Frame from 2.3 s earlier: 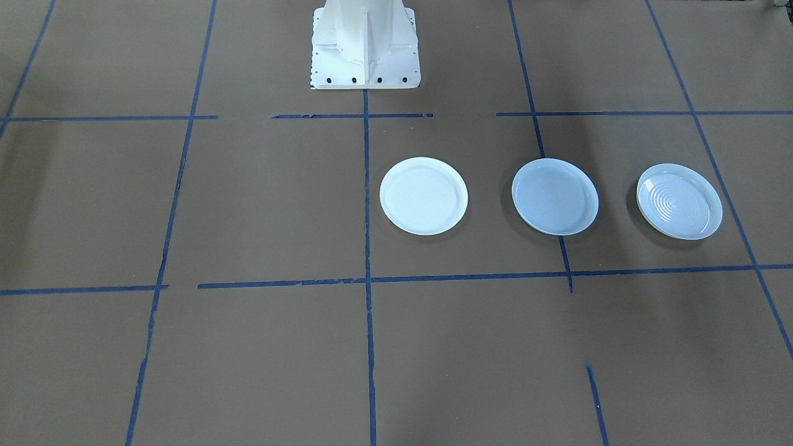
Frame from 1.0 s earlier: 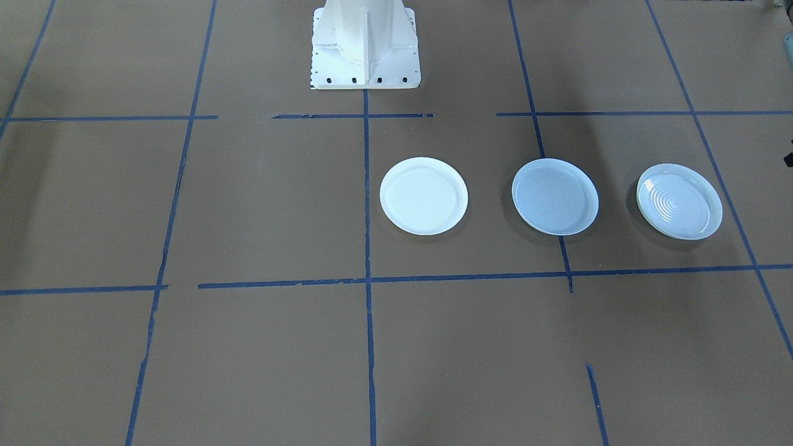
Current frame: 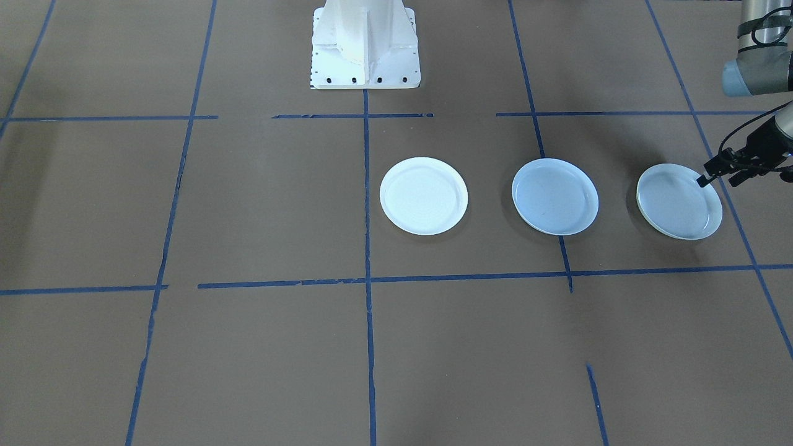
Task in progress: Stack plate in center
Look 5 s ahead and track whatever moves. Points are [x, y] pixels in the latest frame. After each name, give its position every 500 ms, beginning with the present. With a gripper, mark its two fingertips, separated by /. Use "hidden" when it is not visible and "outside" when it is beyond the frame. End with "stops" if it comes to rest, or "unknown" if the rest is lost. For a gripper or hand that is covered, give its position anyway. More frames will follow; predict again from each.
light blue plate: [679, 201] [679, 201] [677, 199] [666, 196] [636, 190] [607, 185] [587, 188] [568, 193] [556, 196] stops
black robot gripper: [700, 183]/[732, 183] [700, 189]/[719, 191] [701, 191]/[710, 195] [696, 188]/[700, 191] [667, 181]/[671, 185] [639, 175]/[643, 178] [611, 176]/[622, 178] [582, 178]/[602, 178] [549, 181]/[575, 179] [509, 184]/[535, 181] [469, 187]/[496, 183]

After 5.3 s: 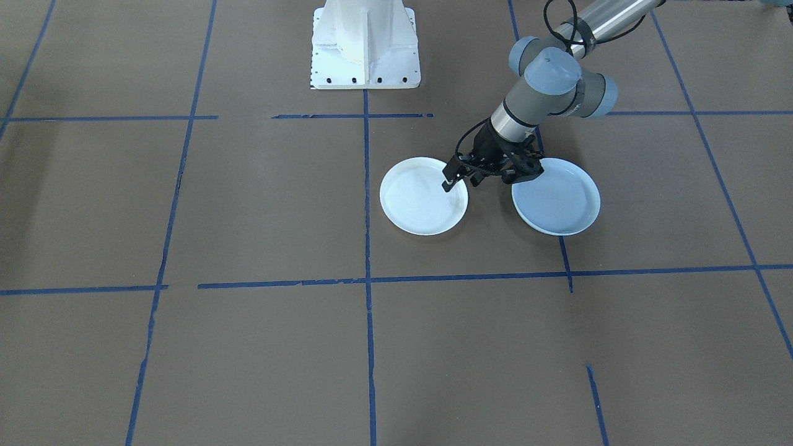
white plate: [424, 196] [418, 193] [436, 188] [494, 180] [539, 175] [556, 180] [556, 192] stops
black robot gripper: [445, 188]/[472, 185] [447, 181]/[460, 182] [471, 176]/[475, 179] [531, 172]/[535, 176] [577, 169]/[580, 173] [594, 171]/[600, 175] [597, 177]/[607, 181] [619, 175]/[646, 180] [696, 174]/[725, 180] [767, 175]/[792, 181] outside

